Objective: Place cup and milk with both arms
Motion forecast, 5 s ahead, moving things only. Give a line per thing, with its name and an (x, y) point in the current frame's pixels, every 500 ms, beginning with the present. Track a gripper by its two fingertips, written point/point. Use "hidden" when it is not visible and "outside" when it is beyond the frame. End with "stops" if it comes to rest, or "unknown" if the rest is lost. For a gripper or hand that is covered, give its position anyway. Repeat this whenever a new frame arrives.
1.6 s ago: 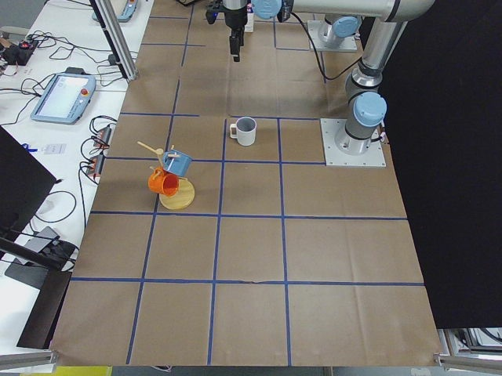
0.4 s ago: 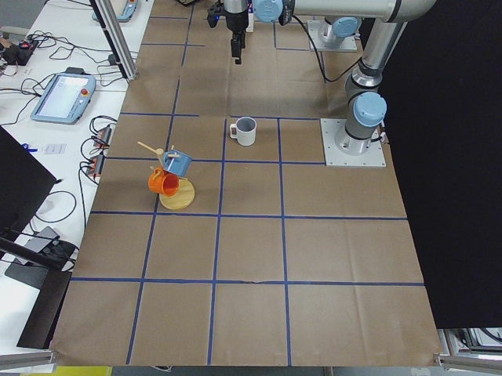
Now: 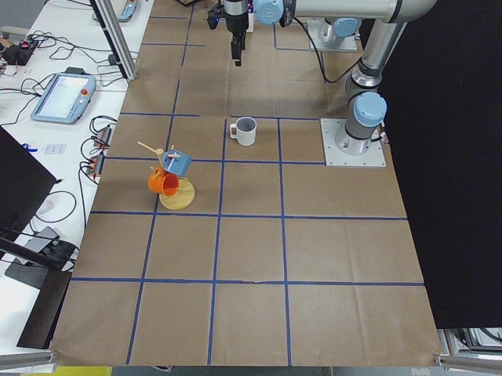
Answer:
white mug: (244, 131) (244, 131) (244, 131) (244, 131) (244, 131) (244, 131) (244, 131) (240, 128) (216, 114) (197, 86) (189, 72)
robot's left gripper: (239, 66)/(242, 51) (239, 74)/(243, 60) (238, 99)/(242, 83) (240, 120)/(242, 103) (237, 135)/(240, 118) (240, 140)/(242, 124) (246, 140)/(247, 128) (243, 134)/(243, 133) (216, 118)/(216, 117) (193, 87)/(194, 86) (189, 72)/(189, 71)

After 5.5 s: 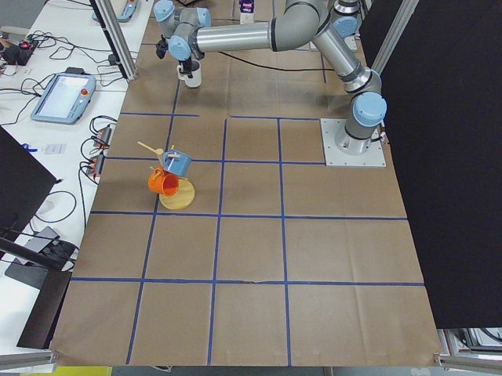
robot's left gripper: (192, 77)/(192, 77) (193, 78)/(193, 77) (194, 80)/(194, 77) (194, 75)/(196, 65) (207, 61)/(211, 48) (242, 63)/(243, 48) (251, 64)/(251, 49) stops
robot's right gripper: outside outside outside outside outside outside outside (246, 2)/outside (248, 2)/outside (246, 1)/outside outside

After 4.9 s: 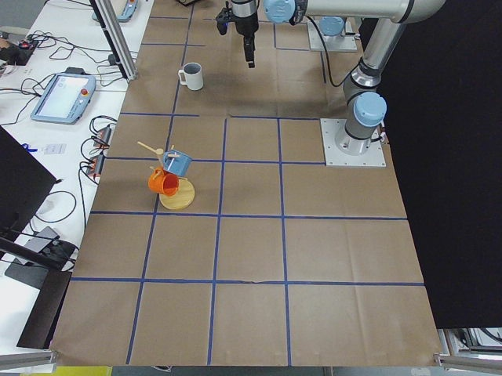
blue and white milk carton: hidden hidden hidden hidden (195, 40) (194, 46) (193, 52) stops
robot's right gripper: outside outside outside outside (192, 31)/(192, 24) (190, 48)/(191, 40) (190, 47)/(191, 38) (193, 27)/(193, 15) outside outside outside

